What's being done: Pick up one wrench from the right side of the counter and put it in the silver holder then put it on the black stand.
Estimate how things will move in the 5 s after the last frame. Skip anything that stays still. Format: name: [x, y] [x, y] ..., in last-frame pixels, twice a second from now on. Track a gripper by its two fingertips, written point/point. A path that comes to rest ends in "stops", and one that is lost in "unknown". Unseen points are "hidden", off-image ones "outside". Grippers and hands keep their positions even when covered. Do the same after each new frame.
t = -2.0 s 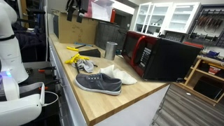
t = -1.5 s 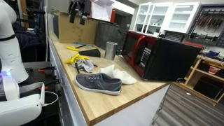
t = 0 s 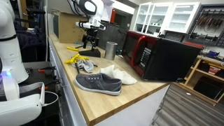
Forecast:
yellow T-handle wrench: [84, 58] [84, 58] [84, 58] [86, 57] [91, 52] [97, 42] [103, 34] [107, 33] [109, 34] stops
gripper: [92, 51]/[85, 49] [91, 56]/[84, 53] [90, 60]/[85, 57] [88, 59]/[86, 58] [93, 53]/[92, 52] [100, 40]/[98, 40] [106, 34]/[104, 33] [109, 32]/[108, 31] [112, 34]/[111, 32] [113, 33]/[112, 31] [111, 35]/[111, 33]

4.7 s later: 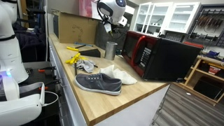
yellow T-handle wrench: [111, 34] [110, 35] [110, 36] [110, 38] [109, 42] stops
gripper: [112, 33]/[112, 31] [111, 35]/[111, 33] [110, 36]/[110, 34] [111, 36]/[110, 34] [112, 38]/[111, 35] [114, 39]/[111, 32] [112, 36]/[106, 30] [104, 31]/[96, 27] [99, 28]/[91, 24] stops

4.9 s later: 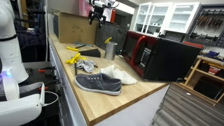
gripper: [99, 29]/[91, 25] [103, 32]/[94, 29] [108, 33]/[98, 31] [112, 34]/[103, 32] [112, 36]/[104, 34] [111, 37]/[104, 36] [111, 38]/[103, 36] [109, 39]/[102, 38] [109, 39]/[103, 37] [110, 42]/[105, 40] [110, 41]/[108, 41]

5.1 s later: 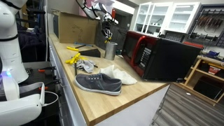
yellow T-handle wrench: [109, 42] [109, 39] [106, 33] [101, 29] [96, 32] [92, 33] [90, 34] [89, 36] [89, 39] [86, 40] [83, 40]
gripper: [109, 41]/[108, 41] [109, 39]/[108, 39] [109, 30]/[107, 30] [101, 29]/[100, 29] [96, 33]/[95, 33] [92, 32]/[90, 32] [90, 33]/[88, 33] [89, 35]/[87, 35] [89, 38]/[87, 38] [86, 39]/[85, 38] [83, 39]/[81, 38]

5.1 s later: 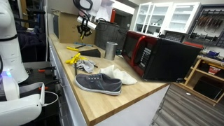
yellow T-handle wrench: [82, 40] [85, 42] [86, 41] [86, 41] [85, 43] stops
gripper: [83, 39]/[81, 38] [85, 41]/[84, 41] [88, 40]/[86, 39] [87, 40]/[85, 39] [86, 41]/[84, 40] [87, 43]/[85, 42] [86, 42]/[85, 42] stops

